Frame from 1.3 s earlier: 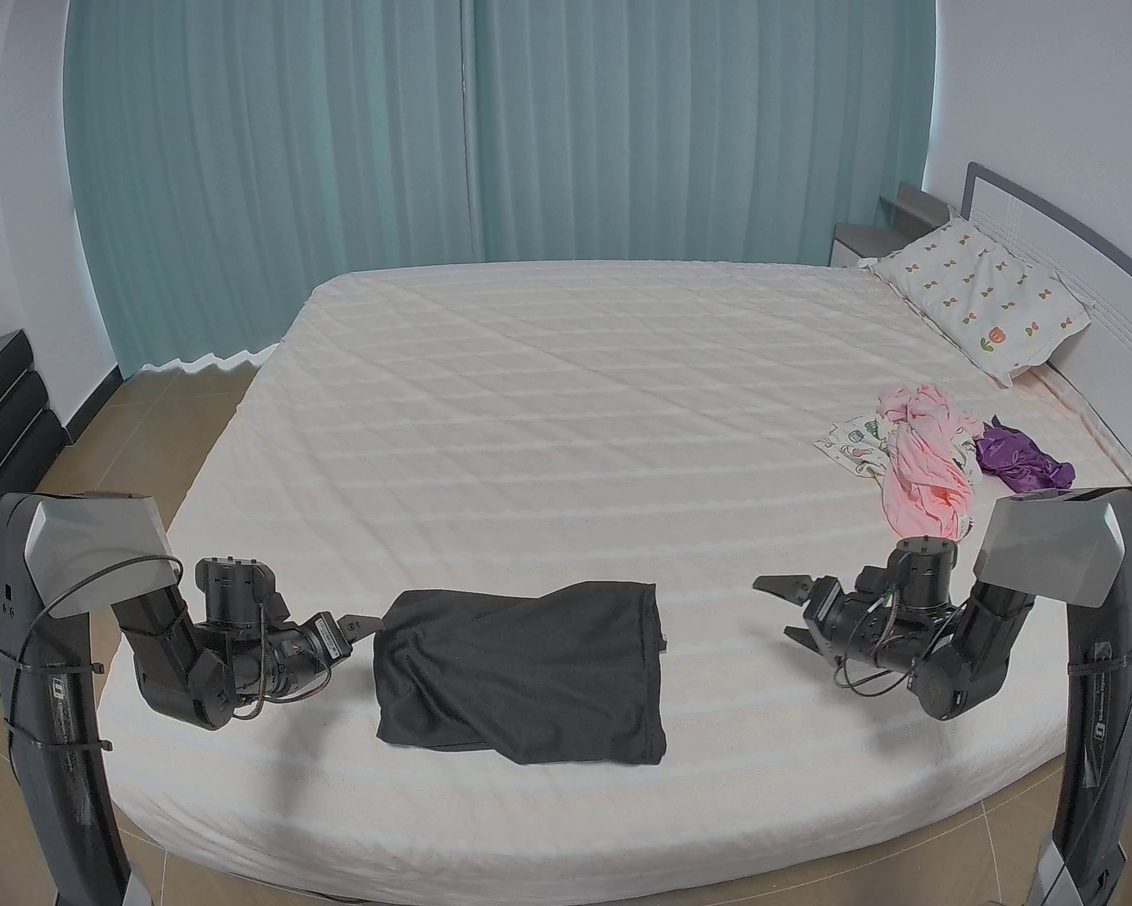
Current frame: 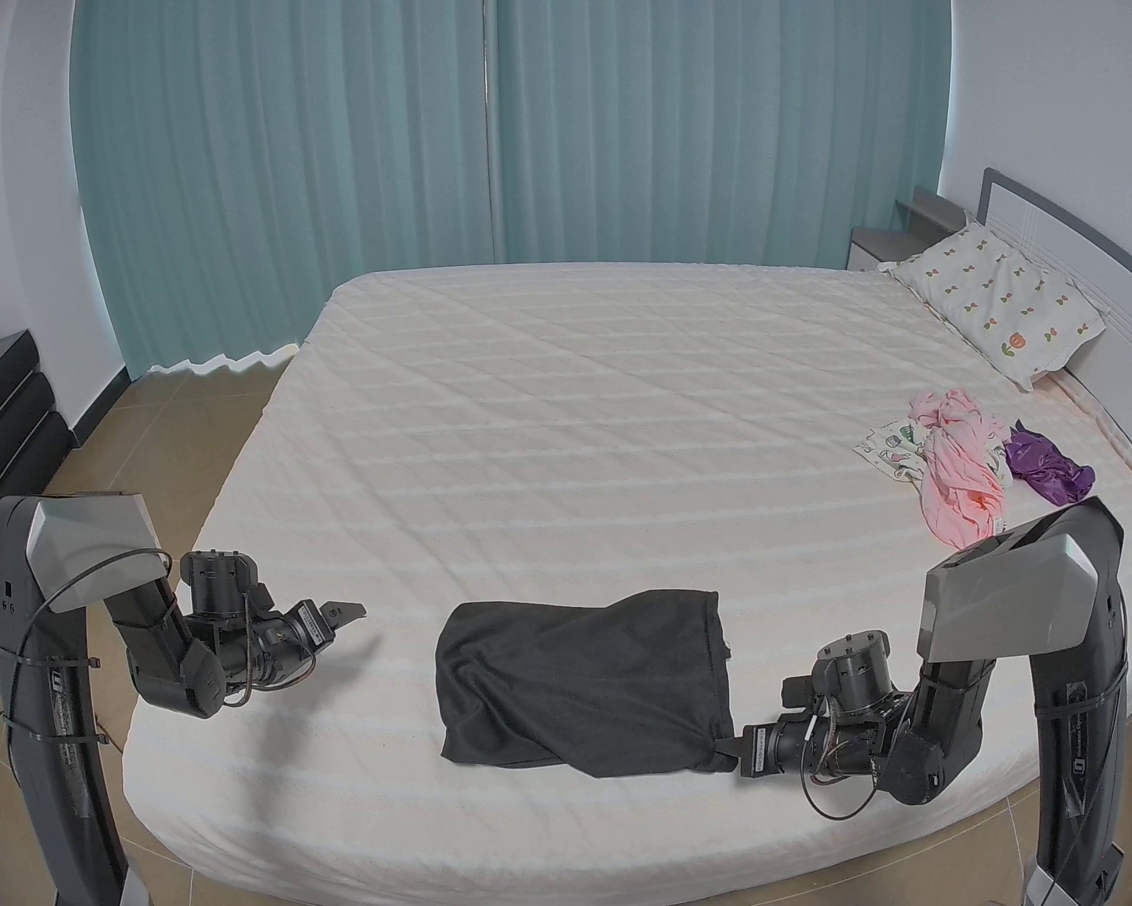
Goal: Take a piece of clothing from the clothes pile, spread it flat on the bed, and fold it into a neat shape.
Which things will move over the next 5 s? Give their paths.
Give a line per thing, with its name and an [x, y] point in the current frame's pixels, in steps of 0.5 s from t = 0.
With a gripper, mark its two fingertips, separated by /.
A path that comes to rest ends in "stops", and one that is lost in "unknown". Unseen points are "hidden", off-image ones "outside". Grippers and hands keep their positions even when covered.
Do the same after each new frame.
robot's left gripper: [314, 647]/[361, 610] [313, 648]/[360, 611] [313, 648]/[360, 611] [315, 649]/[362, 612] [315, 650]/[362, 613] [315, 650]/[362, 613] [315, 650]/[362, 612] [284, 588]/[329, 542] [182, 585]/[228, 543] [116, 687]/[159, 663] [125, 781]/[172, 800]
robot's right gripper: [717, 741]/[724, 740] [741, 743]/[745, 742] [722, 681]/[780, 680] [692, 589]/[739, 617] [712, 574]/[714, 576] [724, 559]/[726, 561] [720, 536]/[754, 574] [792, 481]/[830, 528] [926, 487]/[970, 521] [1024, 644]/[1065, 645] [1050, 761]/[1096, 729]

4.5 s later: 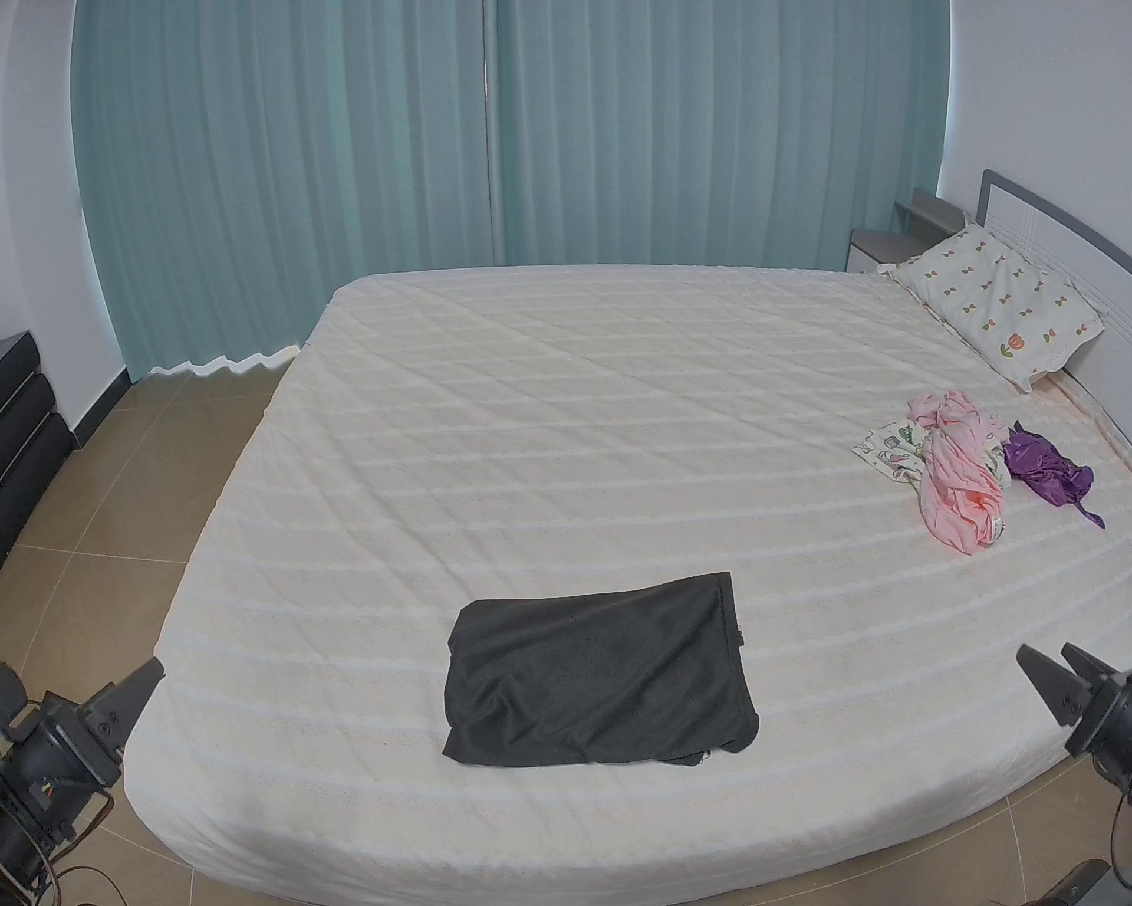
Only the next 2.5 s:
robot's left gripper: [116, 687]/[159, 663] [125, 781]/[172, 800] [35, 748]/[104, 772] [44, 749]/[122, 788] [57, 756]/[140, 803] [57, 756]/[140, 803]
robot's right gripper: [1024, 644]/[1065, 645] [1050, 761]/[1096, 729] [1063, 763]/[1126, 715] [1084, 743]/outside [1063, 764]/[1124, 721] [1063, 764]/[1124, 721]

